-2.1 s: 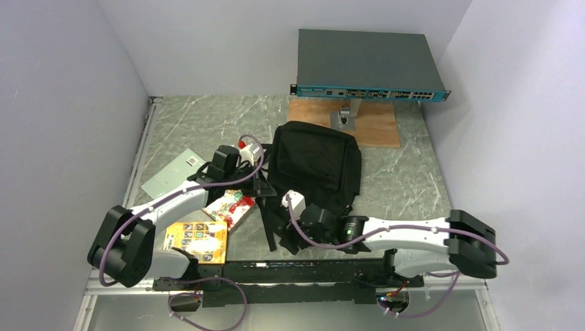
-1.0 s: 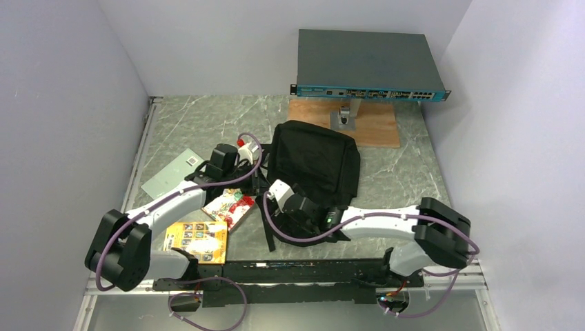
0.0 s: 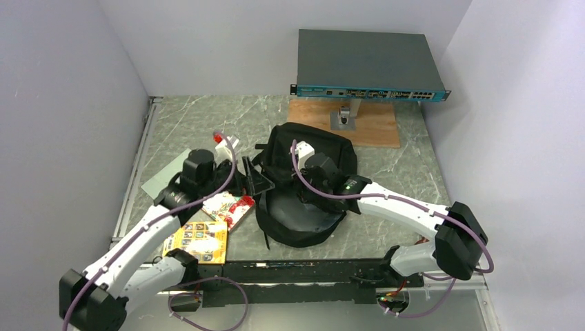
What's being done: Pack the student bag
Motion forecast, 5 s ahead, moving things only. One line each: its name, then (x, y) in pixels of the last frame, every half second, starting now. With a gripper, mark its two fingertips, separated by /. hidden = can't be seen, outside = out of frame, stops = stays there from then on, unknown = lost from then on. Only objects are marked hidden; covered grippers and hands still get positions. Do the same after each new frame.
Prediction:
yellow and pink picture book: (196, 242) (196, 242) (196, 242) (196, 242) (196, 242) (196, 242) (196, 243) (198, 245) (196, 234) (210, 181) (264, 179)
robot's left gripper: (259, 185)/(274, 185) (285, 187)/(291, 177) (287, 186)/(289, 178) (269, 186)/(277, 176) (215, 222)/(236, 207) (191, 228)/(209, 209) (187, 235)/(200, 218) (196, 234)/(201, 226) (193, 221)/(194, 220) (213, 173)/(214, 172) (258, 179)/(258, 179)
robot's right gripper: (294, 189)/(294, 189) (283, 205)/(299, 191) (291, 215)/(307, 194) (309, 181)/(309, 181) (317, 171)/(317, 171) (315, 176)/(315, 176) (315, 178)/(315, 178) (315, 179)/(315, 179) (315, 179)/(315, 179) (311, 175)/(311, 175) (321, 161)/(321, 161)

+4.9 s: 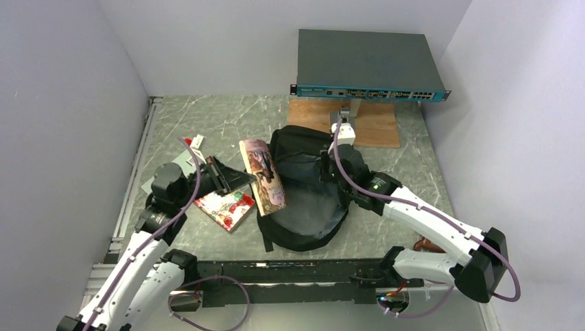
black backpack: (304, 188) (307, 188) (308, 188) (310, 186) (312, 182) (308, 179) (305, 176) (308, 173) (311, 175) (311, 171) (311, 170)
yellow and pink picture book: (262, 176) (275, 202) (273, 207) (281, 206) (291, 203) (297, 186) (304, 169) (310, 159) (315, 171) hidden (320, 166)
robot's left gripper: (254, 176)/(254, 176) (263, 208)/(263, 208) (259, 211)/(264, 205) (267, 205)/(267, 205) (281, 199)/(281, 199) (290, 191)/(290, 191) (300, 166)/(300, 166) (310, 168)/(310, 168) (321, 170)/(321, 170) (316, 169)/(321, 160) (307, 179)/(312, 172)
robot's right gripper: (319, 163)/(319, 163) (323, 160)/(323, 160) (319, 162)/(319, 162) (320, 159)/(320, 159) (321, 136)/(321, 136) (307, 140)/(307, 140) (308, 144)/(308, 144) (312, 145)/(312, 145) stops

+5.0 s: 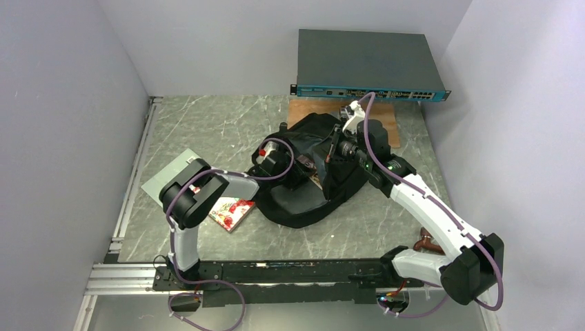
robot's left gripper: (307, 179)/(313, 171) (313, 171)/(319, 165) (295, 194)/(311, 187) (270, 188)/(287, 191) (191, 201)/(216, 190) (202, 222)/(220, 204) (207, 221)/(223, 202) (207, 220)/(222, 201) (209, 216)/(223, 197) (211, 219)/(224, 199) (218, 209)/(226, 194)
robot's right gripper: (313, 148)/(313, 148) (314, 149)/(314, 149) (322, 149)/(322, 149) (323, 154)/(323, 154) (311, 176)/(311, 176) (294, 199)/(306, 191) (251, 182)/(265, 170) (242, 200)/(243, 200) (246, 197)/(246, 197) (248, 194)/(248, 194) (250, 190)/(250, 190)

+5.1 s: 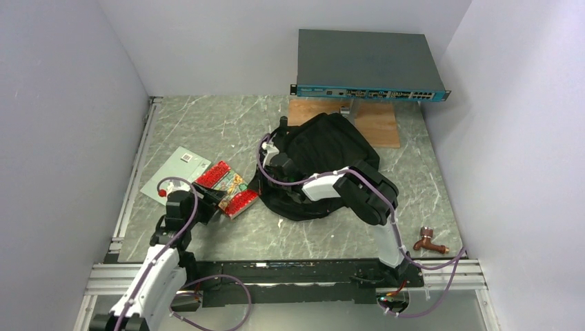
red illustrated book: (227, 189) (227, 184) (229, 177) (232, 174) (232, 180) (235, 188) (242, 194) (244, 198) (239, 198) (230, 197) (221, 197)
robot's left gripper: (217, 206)/(225, 192) (220, 202)/(226, 189) (223, 185)/(227, 178) (225, 175)/(228, 172) (221, 189)/(224, 186) (225, 197)/(228, 194) (230, 209)/(237, 195) (234, 200)/(236, 195) (236, 202)/(239, 194) (238, 205)/(239, 203) (214, 195)/(217, 193)
robot's right gripper: (248, 189)/(248, 189) (247, 189)/(247, 189) (248, 190)/(248, 190) (248, 195)/(250, 194) (233, 224)/(249, 204) (232, 213)/(245, 196) (246, 214)/(249, 210) (247, 218)/(249, 214) (248, 218)/(250, 214) (247, 223)/(248, 218) (247, 206)/(266, 184)

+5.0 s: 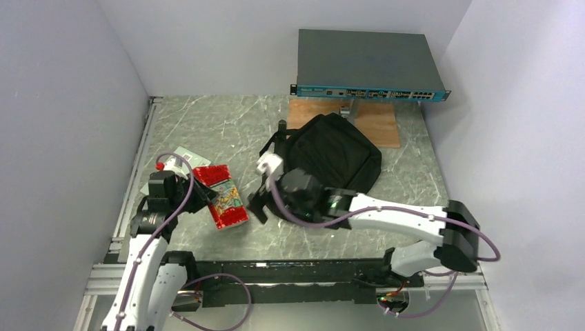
black backpack: (320, 168) (320, 168) (320, 168) (317, 171) (312, 177) stops
red illustrated book: (220, 197) (220, 198) (221, 200) (237, 199) (267, 196) (284, 185) (298, 178) (316, 172) hidden (324, 178) (324, 178)
robot's left gripper: (214, 195)/(217, 193) (212, 198)/(215, 196) (212, 199)/(215, 197) (223, 195)/(226, 194) (253, 194)/(254, 191) (274, 183)/(275, 179) (296, 176)/(297, 172) (317, 170)/(318, 168) (319, 170)/(323, 163) (306, 183)/(320, 169) (285, 183)/(301, 176)
robot's right gripper: (247, 207)/(265, 185) (274, 206)/(291, 189) (286, 199)/(292, 192) (296, 180)/(296, 180) (300, 160)/(300, 160) (299, 161)/(299, 161) (299, 161)/(299, 161) (301, 161)/(301, 161) (307, 161)/(307, 161) (312, 163)/(312, 163) (312, 163)/(313, 163)

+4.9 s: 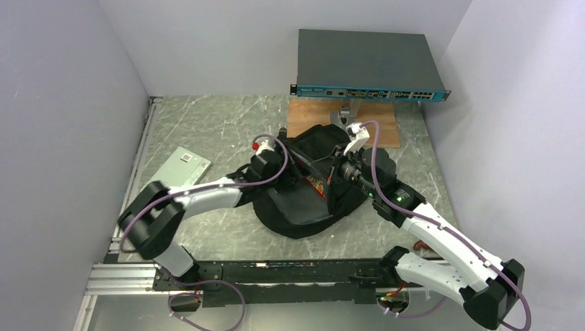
pale green book: (175, 177) (175, 177) (175, 177) (177, 178) (192, 186) (218, 200) (233, 208) stops
robot's left gripper: (294, 183)/(309, 173) (223, 187)/(244, 180) (167, 174)/(184, 155) (147, 152)/(167, 139) (171, 181)/(187, 164) (200, 206)/(212, 185) (208, 217)/(221, 196) (200, 220)/(216, 201) (207, 219)/(223, 201) (212, 216)/(228, 200) (213, 214)/(230, 199)
robot's right gripper: (313, 163)/(313, 163) (297, 181)/(301, 179) (273, 214)/(288, 201) (278, 209)/(294, 194) (274, 210)/(290, 195) (249, 211)/(263, 201) (246, 218)/(256, 215) (247, 226)/(260, 221) (253, 226)/(256, 225) (260, 222)/(260, 222) (261, 222)/(261, 222)

